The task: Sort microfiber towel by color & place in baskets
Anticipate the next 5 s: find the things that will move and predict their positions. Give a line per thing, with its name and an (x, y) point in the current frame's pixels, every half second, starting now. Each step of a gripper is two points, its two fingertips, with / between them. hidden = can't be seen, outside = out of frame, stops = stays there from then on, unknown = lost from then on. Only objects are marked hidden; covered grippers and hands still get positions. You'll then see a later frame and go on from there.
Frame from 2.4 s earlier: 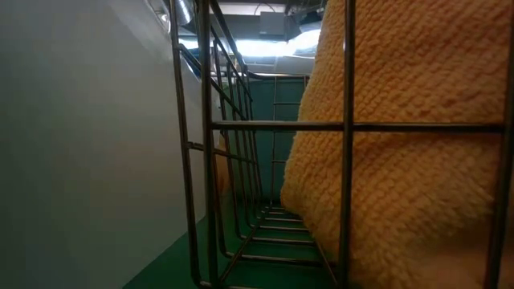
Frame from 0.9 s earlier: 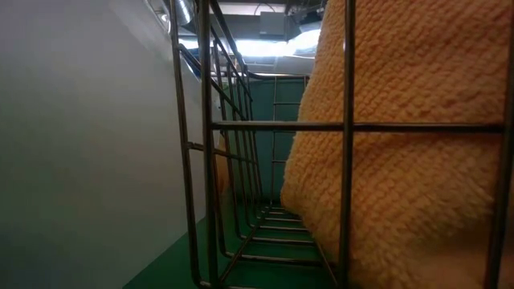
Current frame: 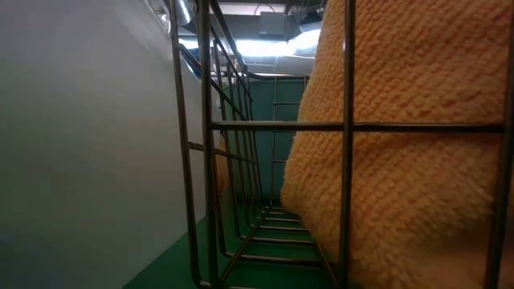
pink towel: hidden hidden hidden hidden hidden (202, 10) (245, 28) (289, 46) (296, 75) (289, 87) (289, 83)
left gripper: outside outside outside outside outside outside outside (313, 20)/(318, 13) (288, 52)/(292, 47) (270, 75)/(277, 66) (271, 68)/(277, 51)

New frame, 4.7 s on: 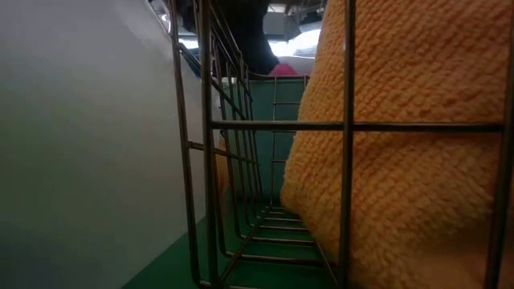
left gripper: (269, 75)/(279, 63) (272, 63)/(276, 43) (272, 62)/(276, 42) (272, 61)/(276, 41) (271, 60)/(276, 41) (271, 60)/(276, 41) (273, 54)/(281, 36) (295, 42)/(303, 26) (317, 31)/(325, 15) outside outside

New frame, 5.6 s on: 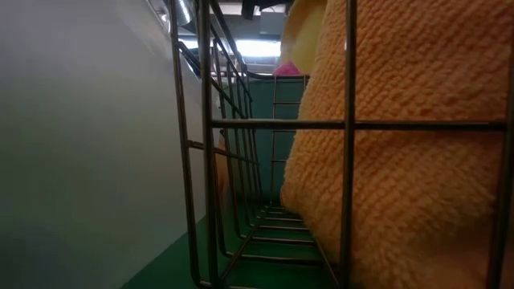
pink towel: (289, 83) (297, 72) (296, 72) (285, 69) (271, 71) stops
yellow towel: (312, 39) (313, 24) (307, 24) (265, 16) (201, 34) hidden hidden hidden hidden hidden hidden

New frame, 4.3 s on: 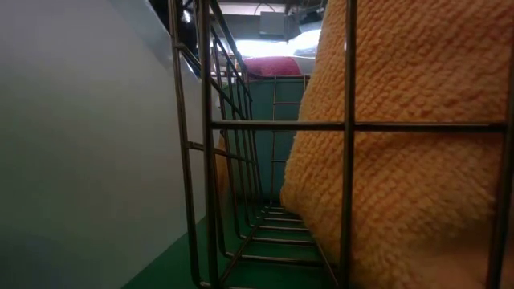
wire basket: (361, 140) (361, 140) (369, 132) (390, 80) (360, 140) stops
orange towel: (411, 144) (411, 144) (418, 138) (438, 112) (424, 151) (427, 151) (427, 151) (430, 150) (432, 148) stops
left gripper: (193, 79)/(201, 72) (190, 80)/(198, 74) (191, 80)/(199, 75) (191, 83)/(200, 79) (183, 71)/(193, 66) (183, 68)/(193, 63) (183, 68)/(193, 63) outside outside outside outside

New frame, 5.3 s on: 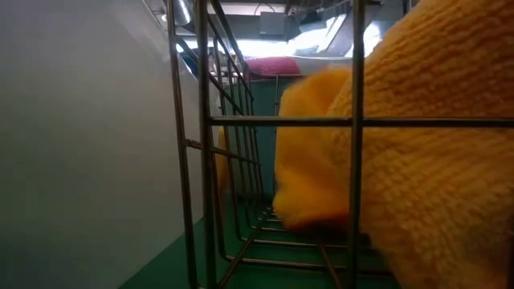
yellow towel: hidden hidden hidden hidden hidden hidden (216, 46) (202, 69) (212, 106) stops

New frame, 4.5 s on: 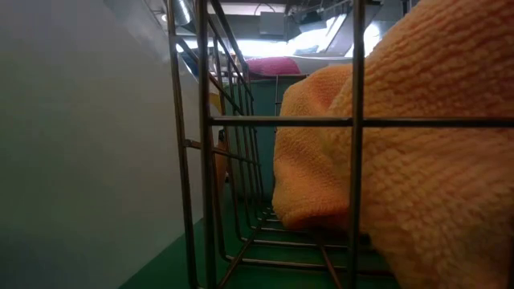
left gripper: outside outside outside outside (185, 78)/(198, 71) (182, 73)/(195, 67) (174, 58)/(188, 50) (165, 42)/(181, 31) stops

